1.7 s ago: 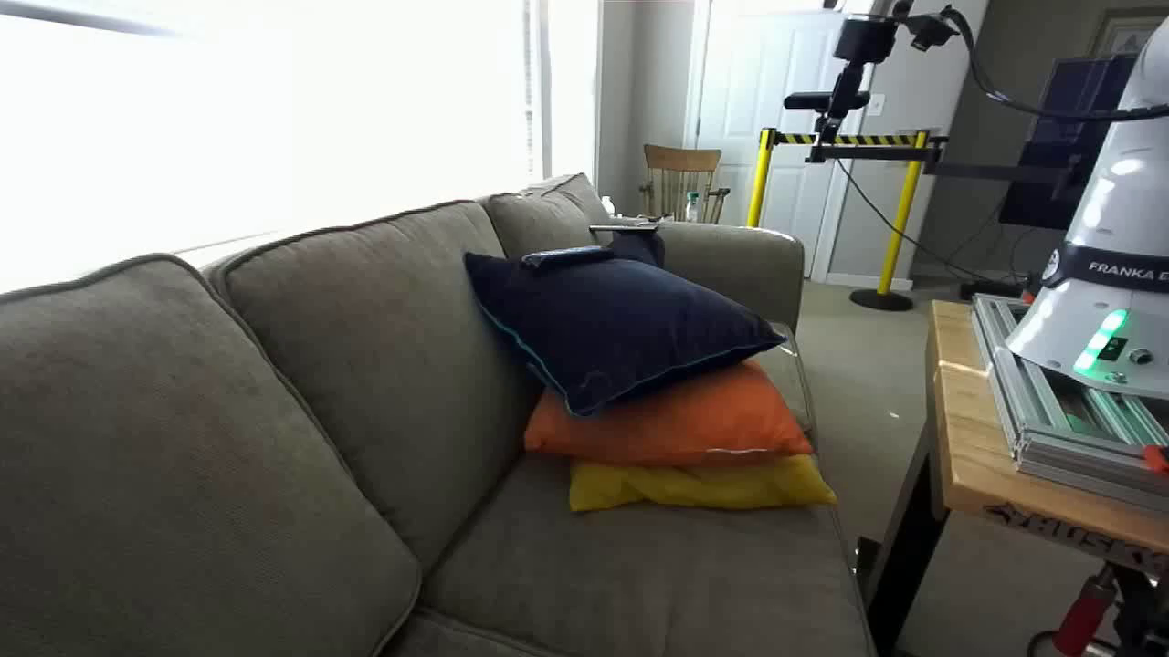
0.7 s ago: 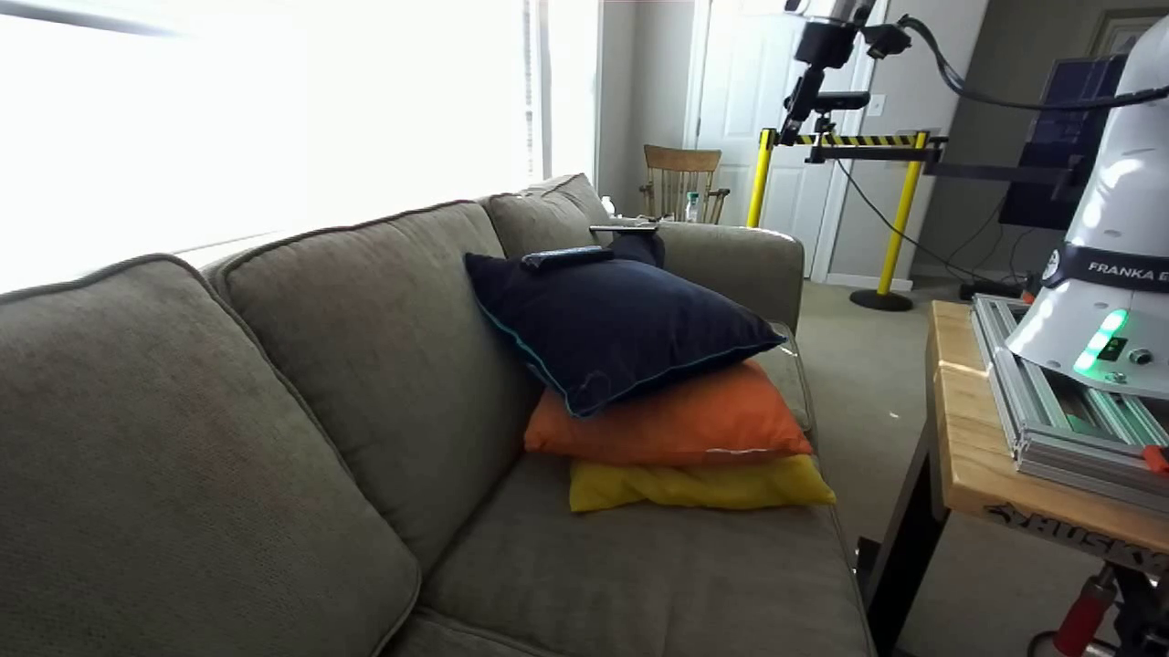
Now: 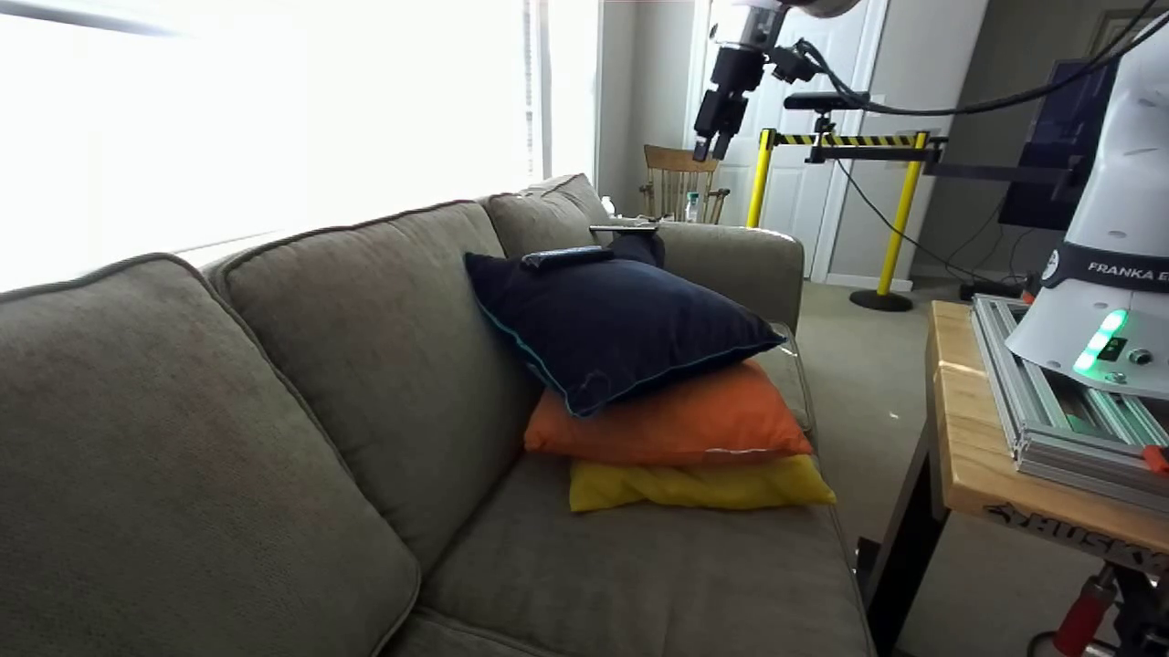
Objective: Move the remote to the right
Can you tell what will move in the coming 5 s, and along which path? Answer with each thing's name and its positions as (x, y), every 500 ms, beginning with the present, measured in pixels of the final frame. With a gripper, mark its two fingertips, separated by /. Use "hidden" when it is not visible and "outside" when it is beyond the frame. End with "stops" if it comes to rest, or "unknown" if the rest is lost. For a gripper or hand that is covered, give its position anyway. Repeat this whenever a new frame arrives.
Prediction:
black remote control: (568, 257) (568, 257) (568, 257) (568, 257) (568, 257) (568, 257) (568, 257) (568, 257) (563, 246) (561, 218) (593, 165)
gripper: (716, 159)/(698, 161) (705, 178)/(685, 180) (685, 175)/(670, 174) (625, 181)/(626, 183) (585, 211)/(600, 219) (562, 228)/(586, 239) (554, 236)/(583, 248) (555, 248)/(585, 260) (555, 258)/(573, 266) (543, 215)/(553, 224) (590, 157)/(590, 165)

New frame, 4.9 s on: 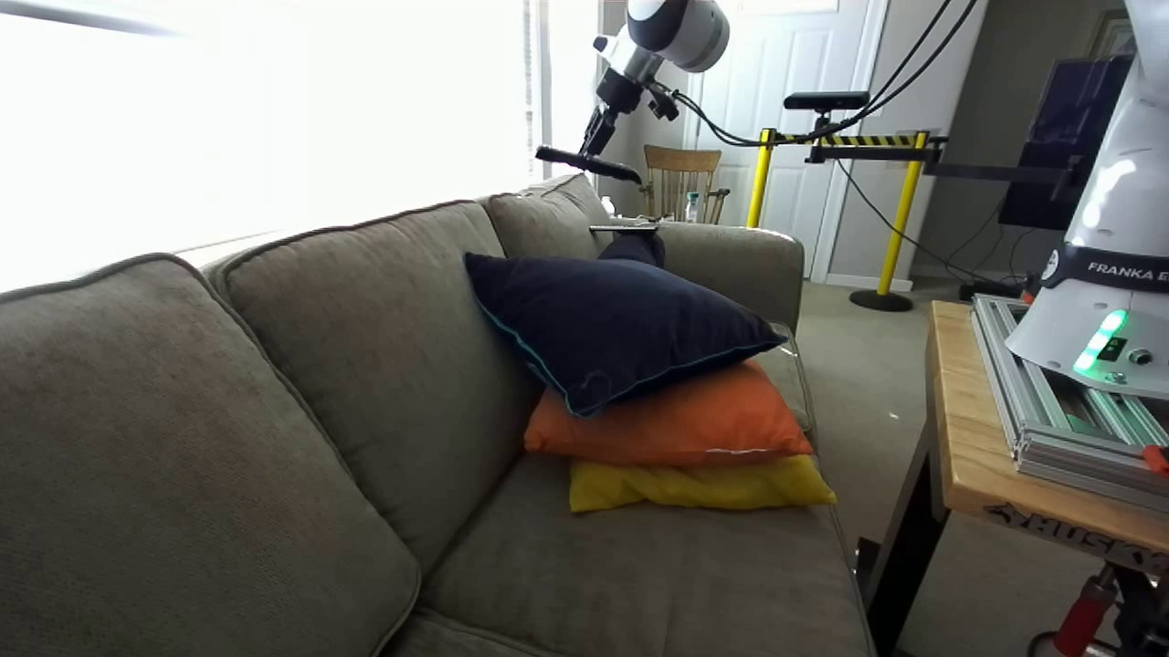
black remote control: (588, 164) (627, 169) (658, 175) (638, 184) (632, 185) (627, 193) (619, 204) (615, 212) (614, 225) stops
gripper: (580, 161)/(581, 169) (644, 152)/(638, 160) (659, 171)/(648, 178) (634, 179)/(621, 184) (634, 178)/(621, 184) (628, 188)/(615, 193) (618, 202)/(607, 207) (612, 206)/(604, 214) (612, 222)/(607, 230) stops

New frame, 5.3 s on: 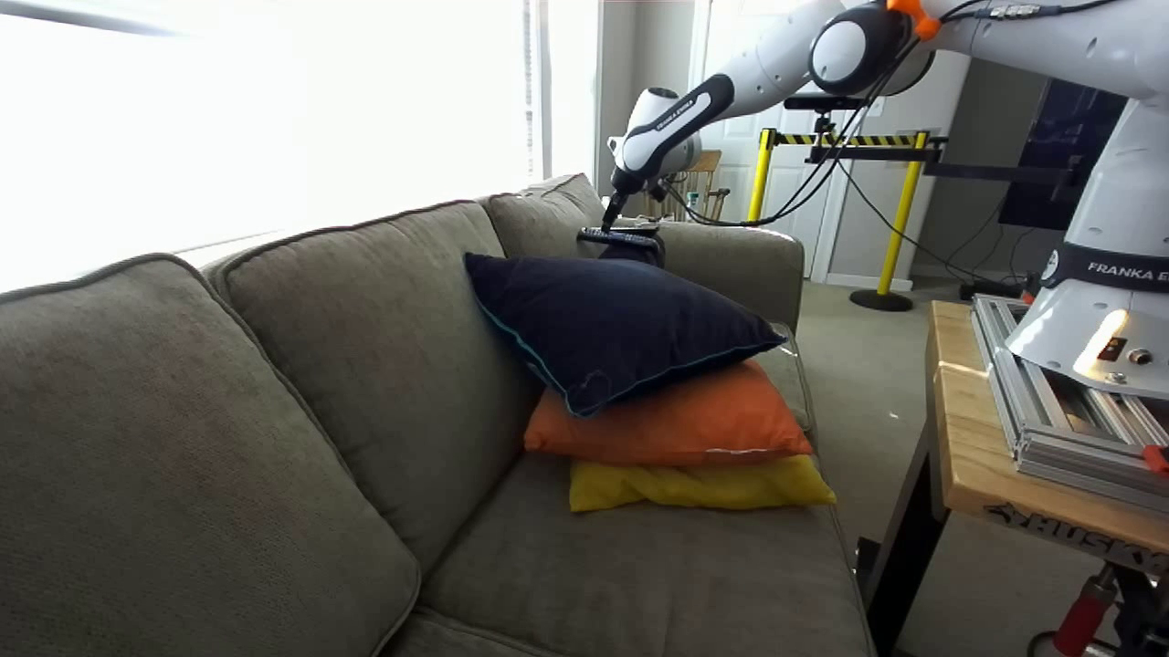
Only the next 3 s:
gripper: (614, 217)/(606, 231) (614, 202)/(600, 218) (621, 163)/(596, 175) (634, 146)/(606, 155) (643, 139)/(616, 143) (653, 140)/(626, 142) (673, 148)/(646, 149)

